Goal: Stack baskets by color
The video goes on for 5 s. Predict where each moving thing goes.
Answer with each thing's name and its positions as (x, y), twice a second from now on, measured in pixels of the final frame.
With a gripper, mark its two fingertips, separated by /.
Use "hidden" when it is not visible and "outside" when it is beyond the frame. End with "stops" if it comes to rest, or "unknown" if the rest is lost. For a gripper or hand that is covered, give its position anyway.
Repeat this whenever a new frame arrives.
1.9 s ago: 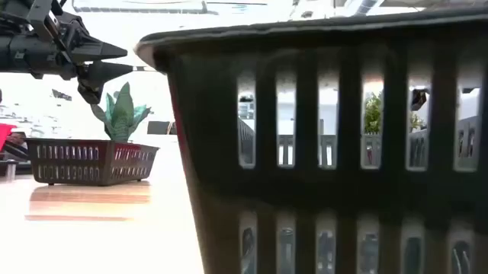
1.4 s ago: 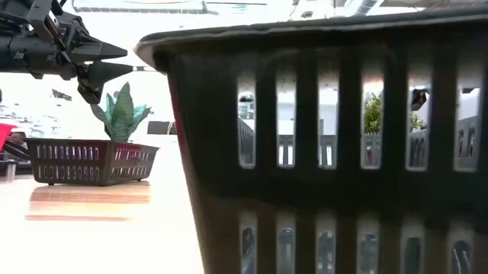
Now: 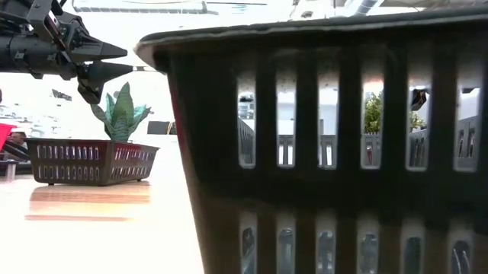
robot's left gripper: (132, 70)/(127, 58) (132, 72)/(128, 57) (133, 74)/(130, 57) (133, 80)/(135, 64) (129, 38)/(124, 17) outside (152, 21)/(158, 0) (155, 27)/(162, 6) stops
robot's right gripper: (375, 79)/(373, 87) (375, 79)/(373, 87) (375, 78)/(372, 85) (374, 74)/(372, 84) (386, 16)/(379, 39) outside/(364, 18) (373, 76)/(386, 88) (306, 108)/(319, 118) (290, 149)/(304, 155) (290, 96)/(303, 104) (305, 134)/(314, 136)

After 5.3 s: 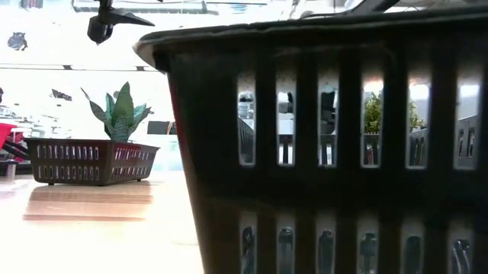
pale blue-white basket: (294, 142) (294, 142) (294, 142) (294, 142) (294, 142) (294, 142) (294, 142) (290, 133) (289, 125) (290, 117) (294, 113)
robot's right gripper: (303, 154)/(311, 156) (315, 139)/(323, 140) (374, 137)/(382, 134) (358, 152)/(366, 150) (324, 137)/(331, 136) (305, 100)/(315, 104) (288, 143)/(314, 148) (292, 174)/(300, 175) (281, 117)/(281, 117) (327, 108)/(327, 108) (331, 133)/(331, 133)

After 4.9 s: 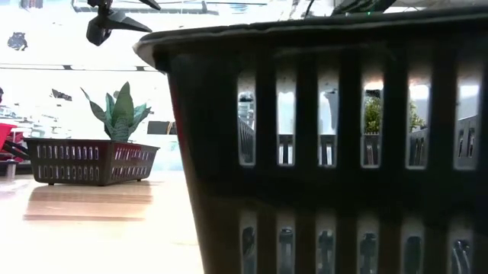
pale blue-white basket: (294, 113) (294, 114) (294, 117) (294, 119) (294, 119) (294, 119) (294, 119) (294, 119) (295, 123) (296, 128) (298, 138)
robot's right gripper: (332, 131)/(332, 131) (330, 136)/(330, 136) (338, 138)/(339, 138) (334, 137)/(335, 138) (332, 137)/(334, 137) (331, 137)/(334, 137) (326, 136)/(334, 137) (329, 136)/(334, 137) (331, 137)/(332, 137) (327, 148)/(328, 148) (320, 150)/(328, 152)

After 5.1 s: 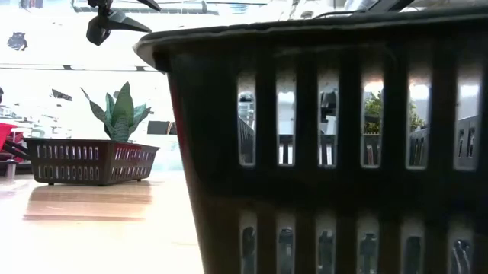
robot's left gripper: (152, 31)/(160, 12) (152, 32)/(160, 13) (152, 32)/(160, 13) (152, 32)/(160, 13) (152, 32)/(160, 13) (152, 32)/(160, 13) (152, 32)/(160, 13) (152, 32)/(160, 14) (150, 36)/(158, 18) (147, 40)/(156, 22) (145, 43)/(153, 25)
robot's right gripper: (318, 150)/(330, 152) (289, 98)/(304, 107) (256, 117)/(267, 125) (258, 127)/(267, 133) (267, 109)/(274, 114) (301, 108)/(307, 113) (327, 130)/(332, 131) (333, 133)/(337, 132) (248, 77)/(255, 83) (196, 98)/(208, 110) (179, 134)/(186, 134)

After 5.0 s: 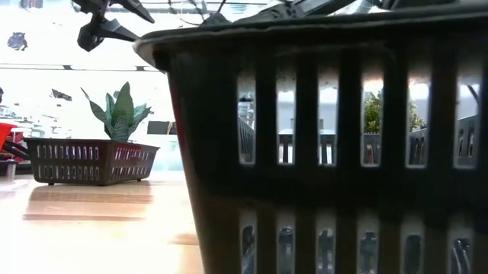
light blue basket: (194, 153) (205, 127) (215, 100) (239, 99) (265, 103) (292, 107) (297, 110) (297, 112) (298, 115) (299, 119) (300, 123)
robot's right gripper: (179, 134)/(186, 134) (197, 148)/(197, 148) (211, 95)/(211, 95) (317, 70)/(317, 70) (327, 96)/(327, 96) (332, 111)/(332, 111) (336, 113)/(336, 113) (334, 121)/(334, 121) (336, 117)/(336, 117) (332, 117)/(332, 117) (333, 117)/(330, 117)

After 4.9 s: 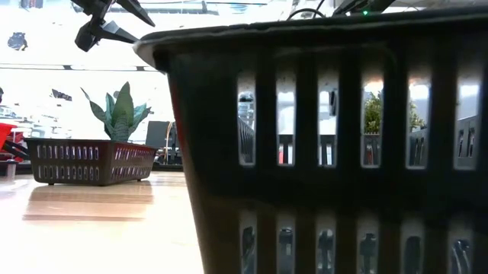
light blue basket: (299, 120) (307, 135) stops
robot's left gripper: (144, 44)/(154, 28) (144, 44)/(154, 28) (145, 43)/(155, 27) (145, 43)/(155, 27) (145, 44)/(154, 27) (145, 44)/(154, 27) (145, 44)/(154, 27) (145, 44)/(154, 27) (140, 49)/(150, 33) (111, 72)/(124, 58) (81, 85)/(98, 73)
robot's right gripper: (333, 117)/(331, 117) (330, 104)/(326, 106) (372, 71)/(379, 79) (413, 92)/(433, 100) (407, 114)/(432, 121) (431, 139)/(459, 142) (443, 167)/(469, 169) (425, 141)/(446, 147) (416, 111)/(436, 120) (385, 97)/(402, 111) (283, 69)/(293, 87)

